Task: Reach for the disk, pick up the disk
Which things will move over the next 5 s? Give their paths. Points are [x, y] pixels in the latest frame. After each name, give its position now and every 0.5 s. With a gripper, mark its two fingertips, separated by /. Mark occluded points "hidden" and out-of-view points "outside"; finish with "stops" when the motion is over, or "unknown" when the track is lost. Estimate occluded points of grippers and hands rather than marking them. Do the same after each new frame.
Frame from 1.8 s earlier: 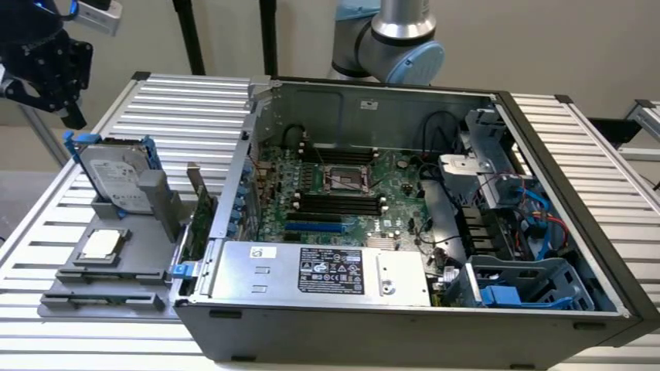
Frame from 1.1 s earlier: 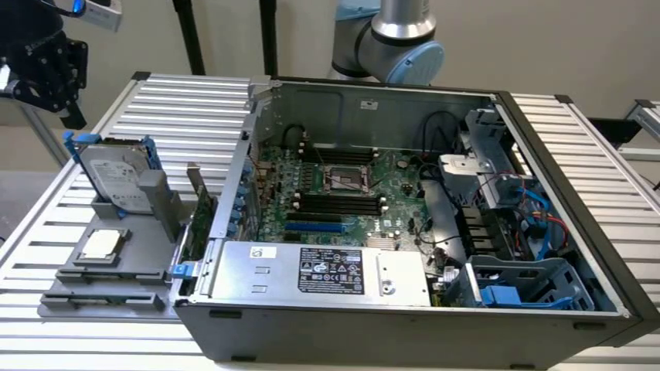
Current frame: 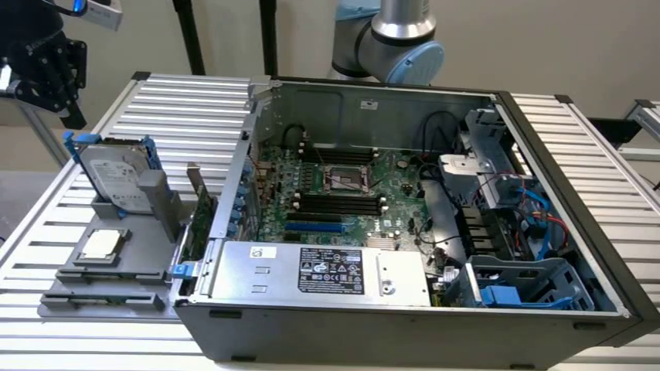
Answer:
black two-finger gripper: [76, 128]/[81, 124] [76, 128]/[81, 124] [76, 128]/[81, 124] [77, 128]/[81, 124] [77, 128]/[81, 124] [77, 128]/[81, 124] [77, 128]/[81, 124] [76, 129]/[83, 123] [73, 132]/[86, 121] [71, 136]/[89, 117] [71, 140]/[91, 117]

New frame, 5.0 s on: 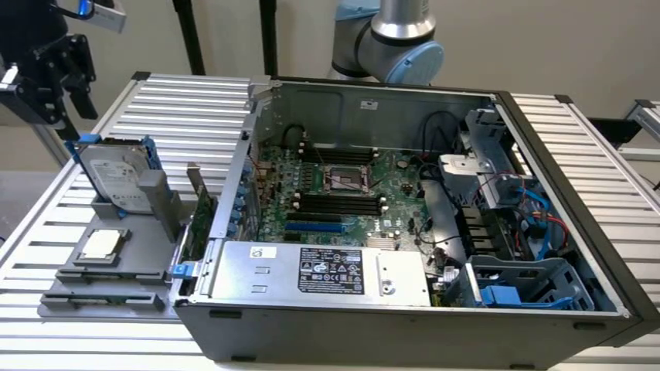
black two-finger gripper: [71, 140]/[91, 117] [74, 145]/[94, 122] [77, 149]/[96, 126] [78, 152]/[98, 128] [80, 154]/[100, 131] [82, 158]/[102, 135] [84, 161]/[103, 138] [86, 163]/[105, 141] stops

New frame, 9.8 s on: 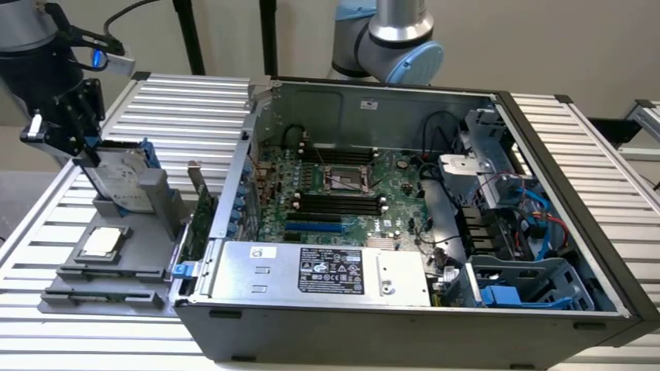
hard disk in blue caddy: [120, 175] [120, 175] [120, 175] [120, 175] [120, 175] [118, 172] [115, 164] [111, 153] [108, 140] [105, 127] [104, 114]
black two-finger gripper: [91, 166]/[99, 153] [91, 166]/[99, 153] [91, 166]/[99, 153] [91, 166]/[99, 153] [91, 166]/[99, 153] [88, 162]/[97, 148] [83, 153]/[92, 140] [76, 139]/[85, 125] [69, 125]/[79, 111] [63, 111]/[73, 97] [61, 96]/[71, 82]

